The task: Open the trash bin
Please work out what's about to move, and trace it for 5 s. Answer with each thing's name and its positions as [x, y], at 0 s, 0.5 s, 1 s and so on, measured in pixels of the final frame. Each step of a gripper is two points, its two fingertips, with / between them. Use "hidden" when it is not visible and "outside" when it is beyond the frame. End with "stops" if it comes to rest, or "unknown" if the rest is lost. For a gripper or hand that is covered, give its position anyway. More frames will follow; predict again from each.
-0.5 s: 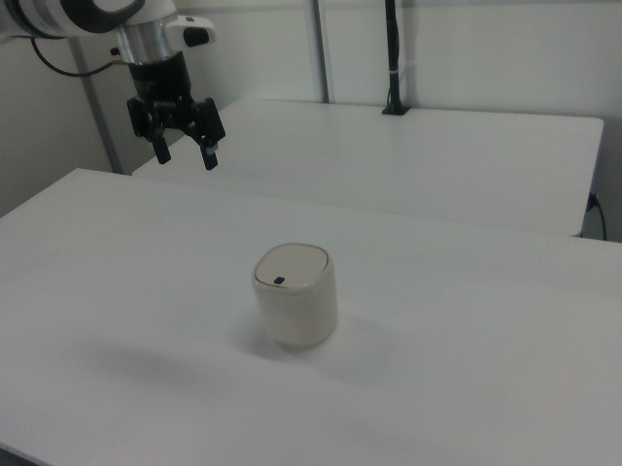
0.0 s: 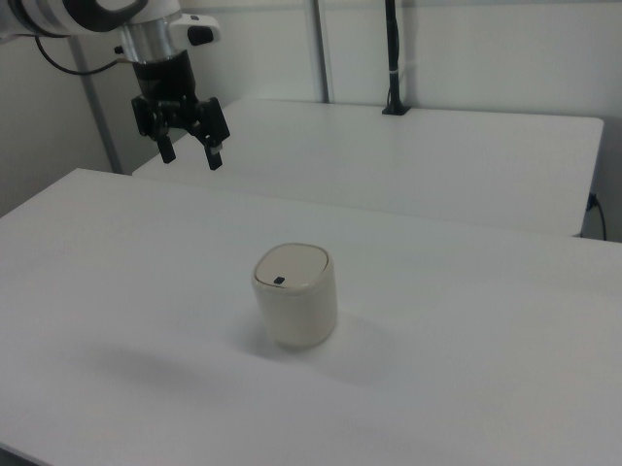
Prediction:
cream trash bin lid: [292, 265] [292, 265] [292, 265] [292, 265] [292, 265] [292, 265] [292, 263] [292, 261] [295, 242] [297, 226] [297, 226]
gripper: [216, 167]/[174, 162] [215, 169]/[177, 164] [201, 173]/[196, 173] [221, 184]/[221, 183] [266, 226]/[266, 226] [288, 258]/[288, 257] [287, 278]/[287, 278] [283, 265]/[282, 265] [239, 223]/[239, 223] [199, 206]/[198, 206] [196, 196]/[190, 195]

